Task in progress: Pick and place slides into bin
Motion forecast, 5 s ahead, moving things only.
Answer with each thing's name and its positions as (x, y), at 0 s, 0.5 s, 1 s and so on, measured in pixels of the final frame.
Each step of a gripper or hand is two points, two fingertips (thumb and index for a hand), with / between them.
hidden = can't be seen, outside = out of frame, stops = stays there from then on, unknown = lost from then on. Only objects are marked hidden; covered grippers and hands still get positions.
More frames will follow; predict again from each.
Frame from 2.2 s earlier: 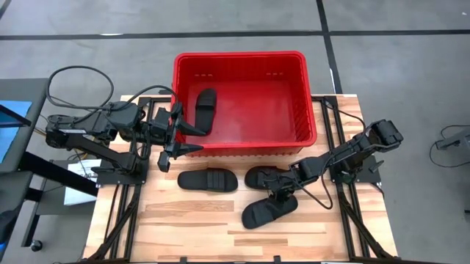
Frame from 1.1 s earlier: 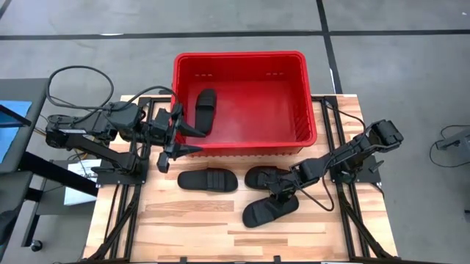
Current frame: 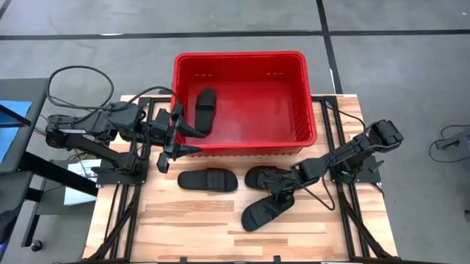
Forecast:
black slide sandal: (268, 212) (267, 213) (266, 213) (266, 214) (266, 200) (265, 165) (264, 132) (260, 117) (255, 116) stops
robot's left gripper: (206, 137)/(203, 149) (206, 137)/(203, 149) (206, 138)/(203, 149) (206, 138)/(203, 150) (205, 139)/(203, 151) (205, 139)/(203, 151) (206, 133)/(205, 144) (221, 117)/(223, 129) (226, 107)/(230, 118) (231, 109)/(236, 119) (237, 112)/(238, 114)
robot's right gripper: (265, 213)/(268, 209) (265, 213)/(268, 208) (259, 219)/(261, 215) (259, 218)/(259, 218) (262, 211)/(262, 211) (261, 176)/(261, 176) (268, 130)/(268, 130) (261, 123)/(261, 123) (259, 121)/(259, 121) (259, 124)/(259, 124) (259, 126)/(259, 126)

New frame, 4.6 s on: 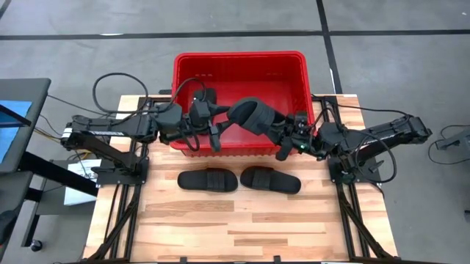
black slide sandal: (255, 117) (255, 119) (255, 120) (256, 122) (244, 106) (234, 91) (227, 95) (222, 104) (217, 111) stops
robot's left gripper: (233, 108)/(238, 118) (237, 113)/(238, 114) (237, 113)/(238, 115) (237, 113)/(237, 114) (227, 95)/(228, 97) (216, 75)/(217, 76) (217, 85)/(217, 87) (213, 89)/(213, 90) (215, 95)/(215, 96) stops
robot's right gripper: (259, 124)/(259, 124) (258, 126)/(258, 126) (256, 133)/(257, 130) (265, 139)/(267, 132) (285, 147)/(285, 137) (297, 133)/(298, 123) (298, 111)/(302, 102) (298, 99)/(304, 93) (296, 94)/(303, 89) stops

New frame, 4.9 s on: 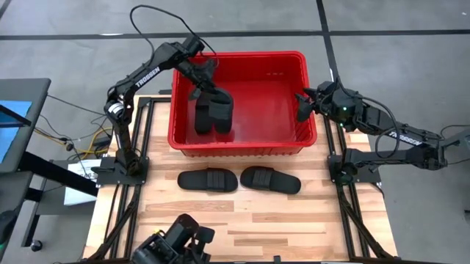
hand on the left: outside outside outside outside outside outside (184, 243)/(181, 228) (184, 242)/(182, 227) (186, 241)/(183, 224) (187, 239)/(185, 221) (189, 236)/(188, 218)
robot's left gripper: (218, 94)/(218, 95) (220, 94)/(220, 95) (218, 97)/(218, 98) (217, 96)/(216, 97) (218, 98)/(217, 99) (219, 96)/(219, 97) (220, 93)/(219, 96) (221, 90)/(220, 93) (221, 90)/(220, 93) (221, 89)/(220, 94) (225, 86)/(224, 92)

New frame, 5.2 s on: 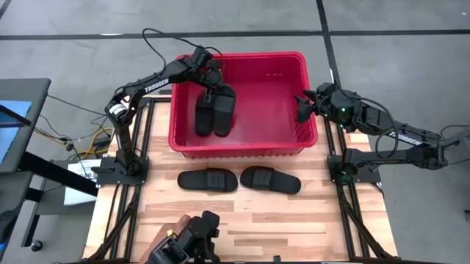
robot's left gripper: (224, 85)/(223, 91) (224, 83)/(223, 90) (224, 82)/(223, 90) (225, 81)/(224, 88) (224, 73)/(223, 81) (198, 57)/(202, 66) (184, 105)/(184, 113) (185, 125)/(186, 134) (181, 149)/(181, 158) (174, 168)/(170, 177) (180, 175)/(173, 180)
robot's right gripper: (295, 95)/(302, 91) (295, 95)/(302, 90) (295, 95)/(302, 91) (295, 95)/(302, 91) (295, 95)/(302, 90) (291, 102)/(297, 95) (286, 114)/(291, 106) (284, 132)/(287, 123) (284, 145)/(285, 136) (273, 156)/(275, 147) (274, 155)/(276, 146)

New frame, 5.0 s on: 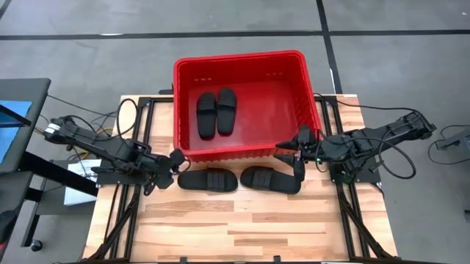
black slide sandal: (208, 180) (208, 180) (208, 180) (208, 180) (208, 180) (208, 180) (208, 179) (211, 180) (216, 188) (229, 184) (242, 180)
robot's left gripper: (180, 175)/(173, 180) (180, 170)/(174, 176) (180, 165)/(174, 170) (178, 180)/(171, 183) (181, 187)/(173, 190) (180, 182)/(173, 185) (185, 183)/(179, 186) (184, 185)/(184, 186) (183, 202)/(183, 202) (195, 213)/(194, 213) (223, 200)/(223, 201)
robot's right gripper: (274, 155)/(276, 146) (277, 154)/(278, 145) (277, 154)/(278, 145) (277, 154)/(278, 145) (277, 158)/(278, 148) (280, 167)/(279, 157) (280, 166)/(280, 156) (280, 166)/(280, 157) (281, 172)/(280, 162) (298, 189)/(292, 177) (312, 167)/(310, 160)

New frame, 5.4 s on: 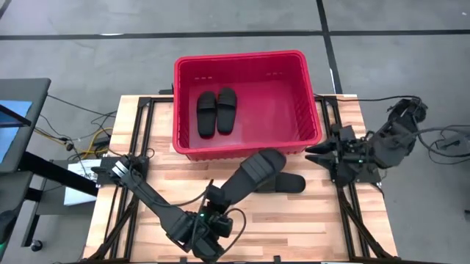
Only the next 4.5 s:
black slide sandal: (253, 177) (256, 174) (258, 173) (258, 168) (261, 149) (257, 113) (250, 86) (253, 76) (262, 87) (259, 104)
robot's left gripper: (229, 200)/(229, 201) (232, 197)/(232, 197) (232, 198)/(232, 198) (233, 196)/(233, 197) (230, 181)/(231, 184) (203, 187)/(203, 190) (172, 172)/(172, 176) (148, 132)/(148, 135) (137, 115)/(137, 118) (135, 106)/(136, 109)
robot's right gripper: (306, 157)/(306, 151) (288, 155)/(290, 145) (285, 156)/(288, 147) (283, 152)/(284, 150) (288, 127)/(288, 126) (302, 84)/(303, 84) (280, 66)/(280, 65) (274, 50)/(275, 49) (276, 67)/(276, 66) (261, 79)/(262, 78)

